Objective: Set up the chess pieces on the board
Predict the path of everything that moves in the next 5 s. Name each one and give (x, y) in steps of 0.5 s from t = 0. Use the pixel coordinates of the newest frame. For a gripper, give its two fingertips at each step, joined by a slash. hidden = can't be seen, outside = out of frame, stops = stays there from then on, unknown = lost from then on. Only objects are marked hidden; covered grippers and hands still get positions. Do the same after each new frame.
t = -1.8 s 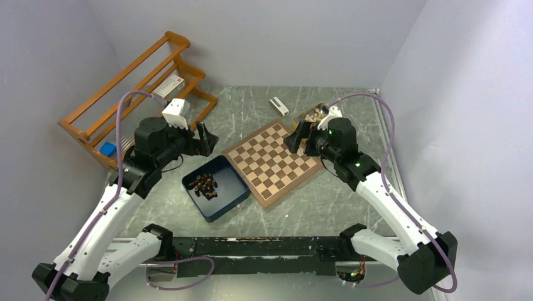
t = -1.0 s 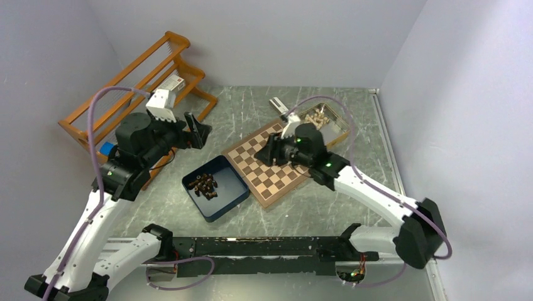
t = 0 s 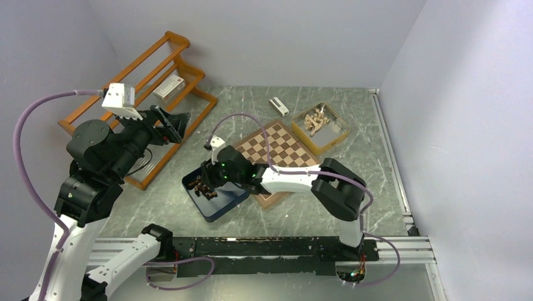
robot's left gripper: (162, 110)/(189, 112) (160, 112)/(187, 114) (161, 113)/(188, 115) (167, 120)/(194, 121) (177, 130)/(202, 132) (189, 142)/(212, 145) stops
robot's right gripper: (202, 180)/(211, 172) (201, 183)/(208, 177) (206, 181)/(209, 179) (205, 175)/(208, 173) (232, 159)/(235, 157) (285, 150)/(288, 149) (292, 164)/(295, 164) (290, 170)/(293, 170) (288, 170)/(291, 169) stops

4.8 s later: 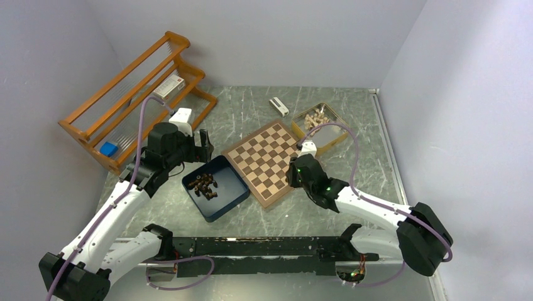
robot's left gripper: (189, 144)/(212, 147) (189, 144)/(212, 147) (189, 144)/(212, 147) (189, 144)/(212, 147) (181, 142)/(205, 143) (153, 139)/(180, 135) (151, 139)/(178, 135) (150, 139)/(177, 135) (150, 140)/(177, 135) (151, 140)/(178, 136) (164, 140)/(192, 140)
robot's right gripper: (287, 173)/(290, 172) (285, 173)/(290, 172) (281, 173)/(295, 172) (277, 160)/(289, 159) (254, 159)/(262, 157) (220, 173)/(227, 170) (209, 180)/(215, 177) (212, 183)/(217, 181) (213, 183)/(215, 181) (215, 179)/(216, 178) (231, 162)/(233, 162)

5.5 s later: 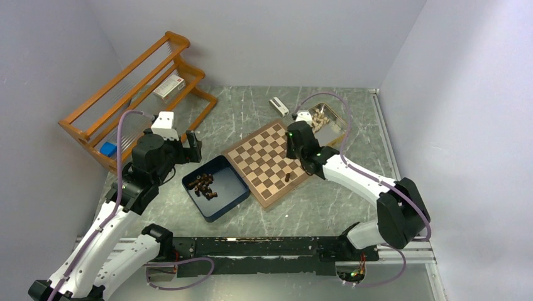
robot's left gripper: (175, 140)/(201, 142) (175, 140)/(201, 142) (175, 140)/(201, 142) (175, 140)/(201, 142) (175, 140)/(201, 142) (175, 140)/(201, 142) (175, 140)/(201, 142) (175, 140)/(201, 142) (175, 140)/(201, 142) (168, 140)/(195, 140) (151, 142)/(180, 138)
robot's right gripper: (288, 147)/(290, 146) (303, 149)/(305, 149) (305, 151)/(307, 151) (305, 155)/(307, 155) (305, 155)/(307, 155) (304, 155)/(308, 156) (304, 156)/(309, 156) (304, 156)/(309, 157) (301, 146)/(308, 147) (257, 148)/(263, 147) (218, 171)/(223, 168)

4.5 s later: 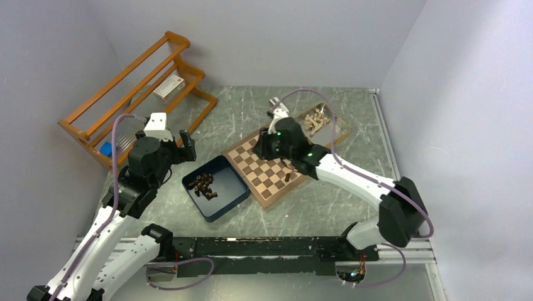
robot's left gripper: (166, 140)/(193, 140) (151, 142)/(180, 138) (150, 143)/(178, 138) (150, 143)/(178, 138) (150, 143)/(178, 138) (150, 143)/(179, 138) (153, 142)/(181, 138) (170, 140)/(197, 142) (180, 141)/(206, 145) stops
robot's right gripper: (253, 150)/(258, 148) (216, 172)/(221, 170) (207, 187)/(212, 184) (206, 188)/(211, 185) (207, 188)/(210, 186) (210, 186)/(212, 185) (217, 171)/(219, 170) (259, 147)/(261, 147) (296, 151)/(299, 151) (300, 156)/(302, 156) (300, 157)/(302, 157)

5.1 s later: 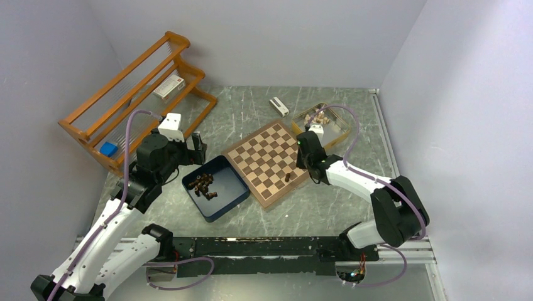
robot's left gripper: (181, 141)/(206, 145) (181, 141)/(206, 145) (181, 141)/(206, 145) (181, 141)/(206, 145) (181, 141)/(206, 145) (181, 141)/(206, 145) (179, 141)/(205, 144) (165, 140)/(192, 140) (142, 144)/(171, 137) stops
robot's right gripper: (300, 158)/(302, 159) (300, 159)/(302, 159) (300, 158)/(302, 158) (299, 160)/(302, 160) (298, 158)/(302, 158) (298, 157)/(303, 157) (281, 143)/(288, 143) (228, 163)/(234, 161) (198, 179)/(205, 176) (195, 185)/(201, 181) (198, 185)/(201, 182)

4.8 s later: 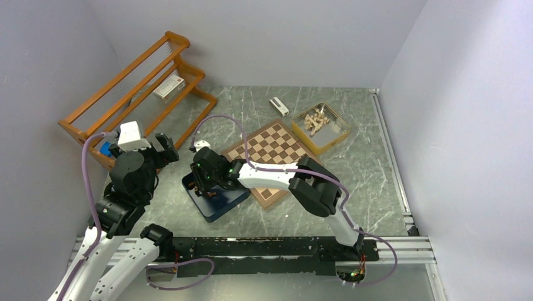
robot's left gripper: (142, 144)/(171, 138) (142, 144)/(171, 138) (144, 144)/(173, 138) (151, 142)/(180, 138) (167, 141)/(194, 142) stops
robot's right gripper: (197, 185)/(202, 182) (199, 184)/(201, 182) (203, 180)/(205, 178) (220, 161)/(223, 160) (272, 137)/(274, 137) (295, 152)/(298, 152) (296, 162)/(299, 162) stops

